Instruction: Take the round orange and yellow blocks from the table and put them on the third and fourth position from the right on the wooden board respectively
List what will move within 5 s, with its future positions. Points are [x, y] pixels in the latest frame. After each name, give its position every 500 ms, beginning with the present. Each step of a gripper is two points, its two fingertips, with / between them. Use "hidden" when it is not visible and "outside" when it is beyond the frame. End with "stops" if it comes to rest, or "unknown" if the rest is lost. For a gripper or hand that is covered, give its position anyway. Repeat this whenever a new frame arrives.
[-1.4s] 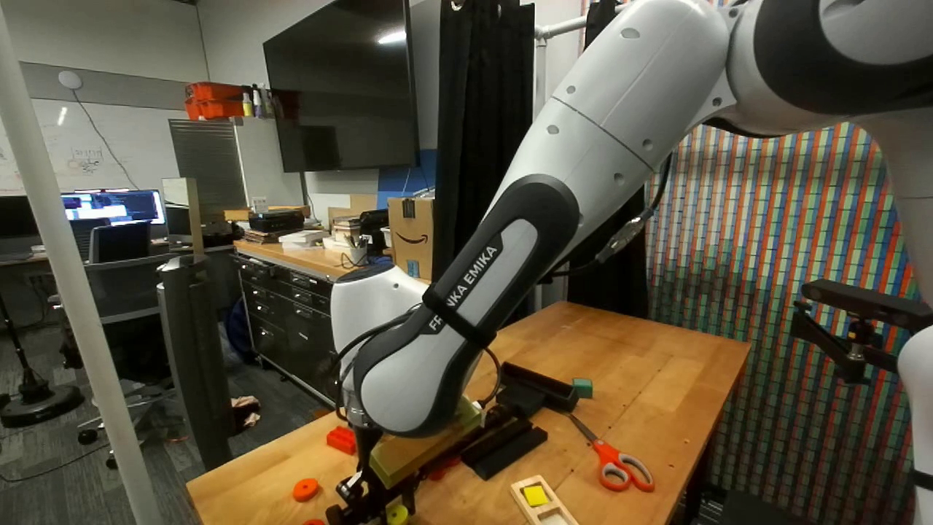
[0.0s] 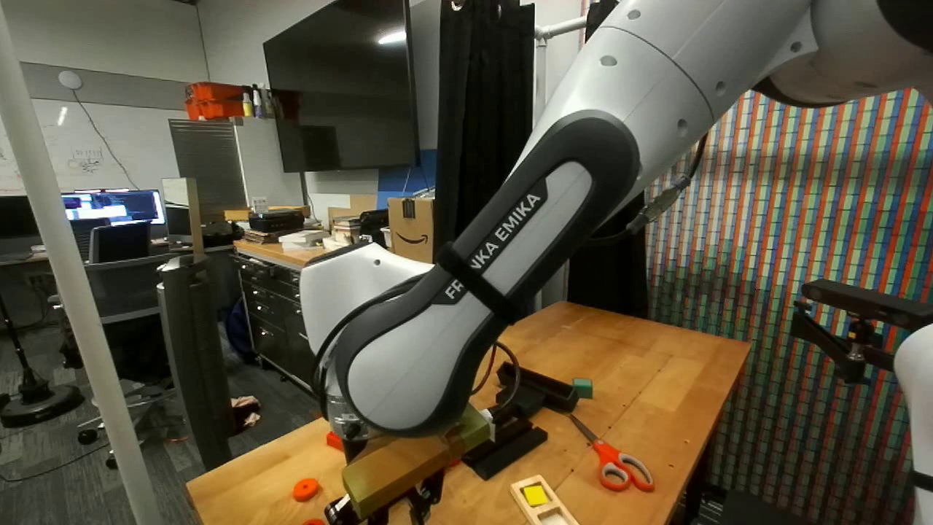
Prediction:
gripper: outside outside outside outside outside outside outside outside outside outside [434, 489]/outside

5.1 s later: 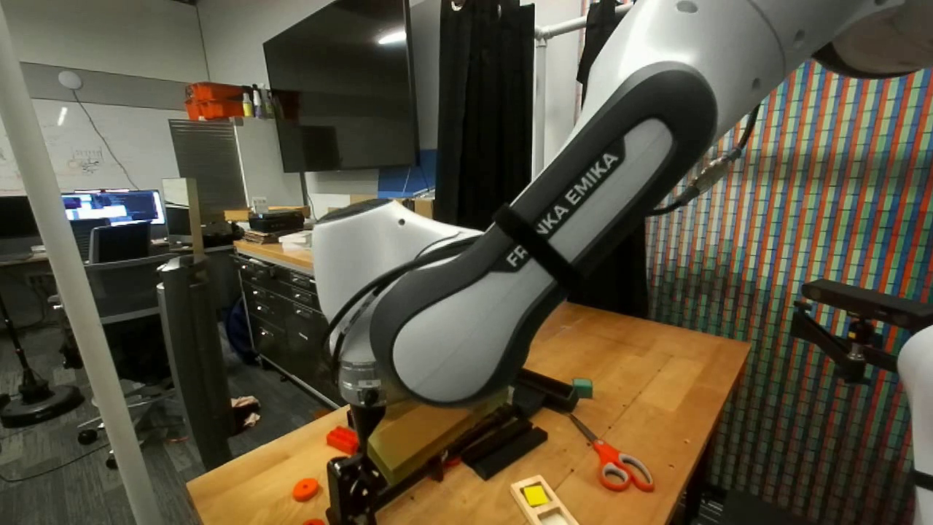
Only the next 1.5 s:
gripper: [433, 477]/outside [467, 390]/[412, 433] [528, 316]/[480, 345] [613, 272]/[591, 282]

